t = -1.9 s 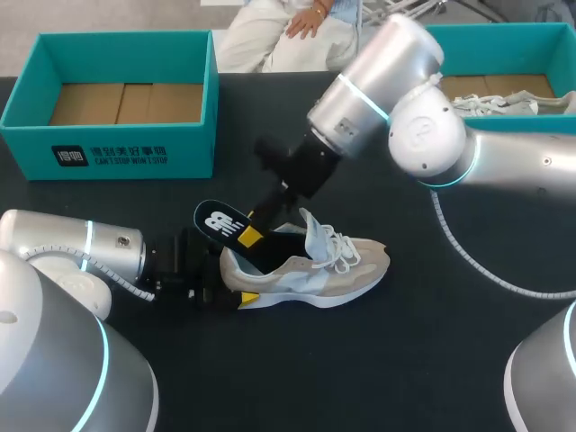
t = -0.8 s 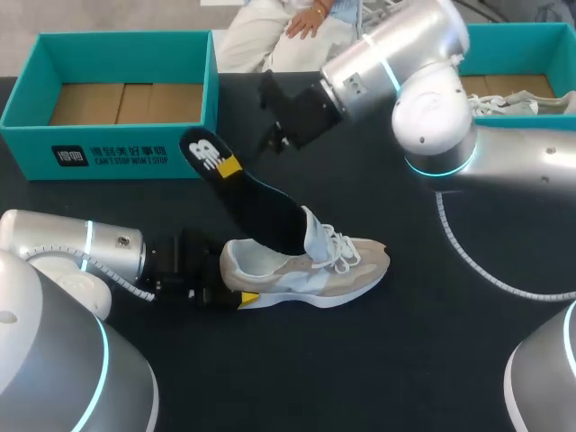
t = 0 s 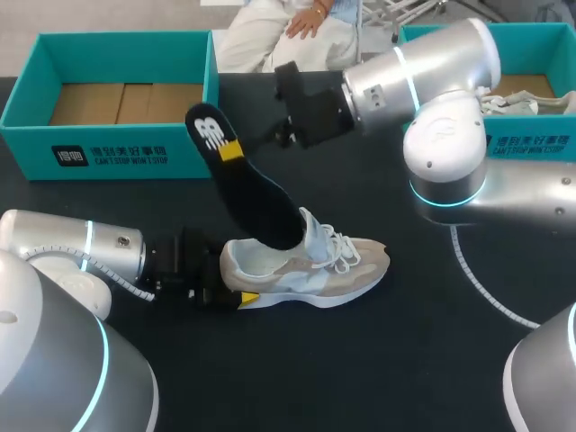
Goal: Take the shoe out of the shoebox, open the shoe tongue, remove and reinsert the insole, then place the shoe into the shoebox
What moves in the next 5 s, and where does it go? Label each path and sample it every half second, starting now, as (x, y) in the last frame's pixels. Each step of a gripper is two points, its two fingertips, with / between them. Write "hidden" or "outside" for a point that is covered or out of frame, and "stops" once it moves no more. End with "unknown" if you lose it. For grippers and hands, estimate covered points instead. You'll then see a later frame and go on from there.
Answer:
black and blue insole: (248, 181) (246, 143) (258, 133) (261, 131) (291, 108) (312, 108) (314, 122) (314, 138) (314, 145) stops
robot's left gripper: (252, 264)/(256, 300) (252, 264)/(256, 300) (252, 264)/(256, 300) (252, 264)/(256, 300) (252, 264)/(256, 300) (252, 264)/(256, 300) (252, 264)/(256, 300) (252, 264)/(256, 300) (250, 264)/(252, 304) (240, 255)/(242, 295) (240, 256)/(242, 295)
robot's right gripper: (221, 158)/(221, 158) (226, 110)/(226, 110) (242, 99)/(243, 100) (243, 99)/(243, 99) (269, 73)/(269, 73) (296, 58)/(296, 59) (288, 79)/(288, 80) (292, 90)/(293, 91) stops

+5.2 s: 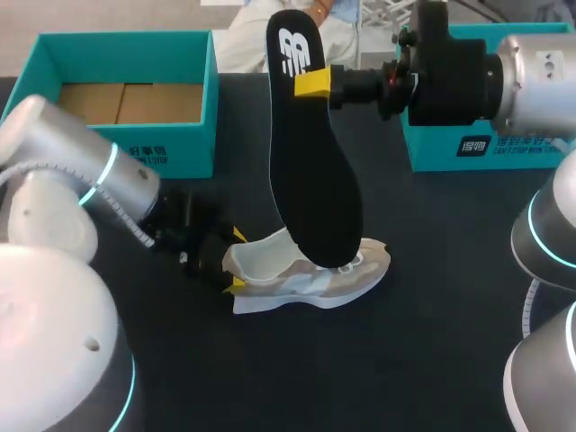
beige and white sneaker: (304, 269) (304, 269) (304, 269) (304, 269) (304, 269) (305, 269) (305, 269) (304, 268) (296, 246) (281, 237) (269, 241)
robot's left gripper: (242, 251)/(242, 290) (243, 243)/(241, 279) (241, 242)/(243, 282) (244, 237)/(248, 277) (273, 217)/(278, 254) (287, 240)/(290, 259) (292, 254)/(292, 256) (290, 254)/(290, 256) (289, 229)/(288, 231) (281, 222)/(280, 223) (276, 228)/(274, 228)

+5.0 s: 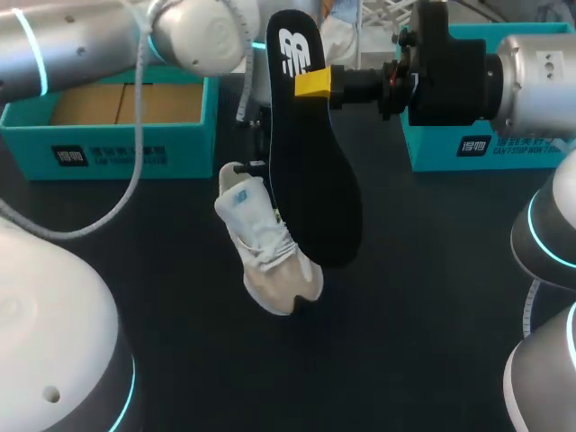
beige and white sneaker: (269, 241) (259, 238) (263, 240) (276, 242) (290, 248) (292, 252) (293, 257) stops
robot's left gripper: (276, 228)/(274, 228) (279, 233)/(276, 233) (281, 233)/(279, 232) (289, 234)/(287, 233) (303, 238)/(301, 238) (304, 249)/(302, 249) (316, 253)/(302, 250) (331, 232)/(287, 224) (319, 185)/(270, 184) (294, 161)/(242, 164) (270, 132)/(221, 141)

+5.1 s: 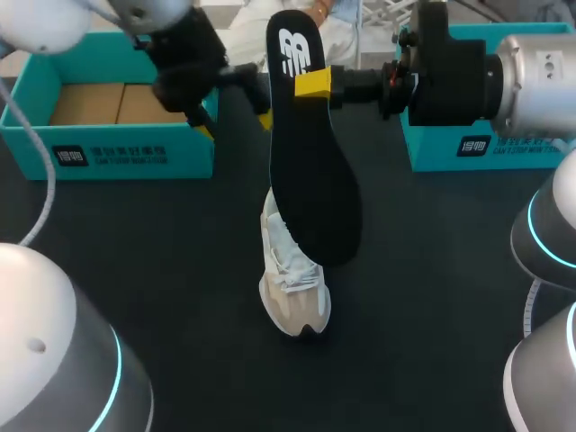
black and blue insole: (313, 145) (313, 145) (313, 145) (317, 143) (326, 129) (325, 131) (318, 131) (313, 131) (300, 135) (275, 145) (250, 154)
robot's left gripper: (265, 131)/(217, 140) (250, 122)/(212, 136) (252, 116)/(215, 133) (246, 97)/(222, 124) (236, 99)/(218, 130) (225, 97)/(213, 130) (224, 98)/(218, 137) (224, 98)/(219, 137) (228, 110)/(226, 153) (237, 130)/(237, 169) (257, 131)/(258, 162)
robot's right gripper: (295, 92)/(295, 93) (295, 92)/(295, 93) (295, 92)/(295, 93) (300, 87)/(300, 89) (318, 70)/(318, 71) (321, 80)/(322, 82) (314, 79)/(315, 81) (308, 81)/(308, 83) (307, 86)/(307, 87) (276, 96)/(276, 98) (255, 110)/(255, 111)

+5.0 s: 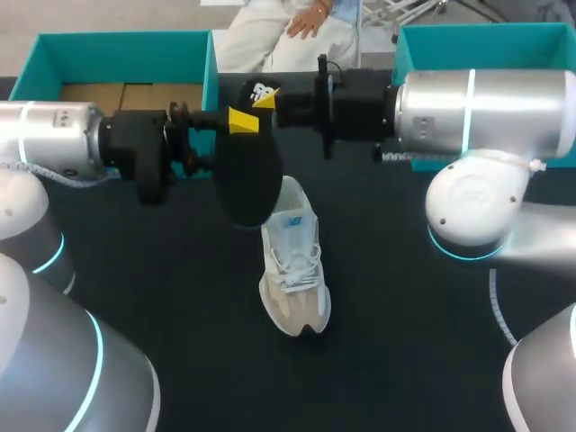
black and blue insole: (250, 154) (245, 154) (240, 154) (222, 155) (204, 155) (186, 156) (182, 155) (180, 157) (177, 148) (174, 137) (176, 137)
robot's left gripper: (257, 131)/(258, 162) (255, 146)/(255, 150) (252, 149)/(253, 152) (225, 153)/(226, 156) (204, 151)/(204, 153) (201, 151)/(202, 154) (198, 149)/(199, 153) (198, 157)/(198, 162) (197, 153)/(197, 157) (193, 155)/(192, 159) (194, 148)/(193, 152)
robot's right gripper: (255, 110)/(255, 111) (247, 111)/(247, 113) (249, 111)/(250, 123) (266, 106)/(274, 150) (309, 109)/(315, 155) (325, 113)/(330, 159) stops

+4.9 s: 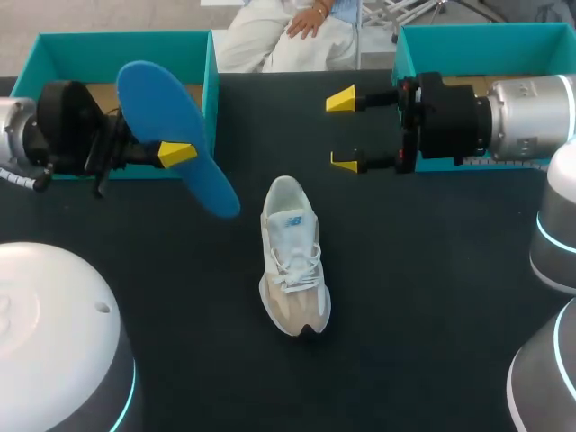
black and blue insole: (176, 137) (176, 138) (180, 139) (183, 162) (184, 178) (188, 182) (204, 182) (220, 182) (223, 178) stops
robot's left gripper: (194, 148)/(193, 152) (194, 149)/(193, 153) (195, 153)/(194, 155) (196, 165)/(195, 166) (197, 168)/(197, 167) (199, 167)/(198, 165) (217, 168)/(216, 166) (231, 166)/(231, 163) (236, 161)/(235, 159) stops
robot's right gripper: (326, 113)/(330, 159) (326, 113)/(330, 159) (326, 113)/(330, 159) (326, 113)/(330, 159) (326, 113)/(330, 159) (326, 113)/(330, 159) (302, 110)/(327, 150) (277, 113)/(319, 148) (263, 122)/(313, 146) (231, 115)/(289, 134) (217, 120)/(279, 133)

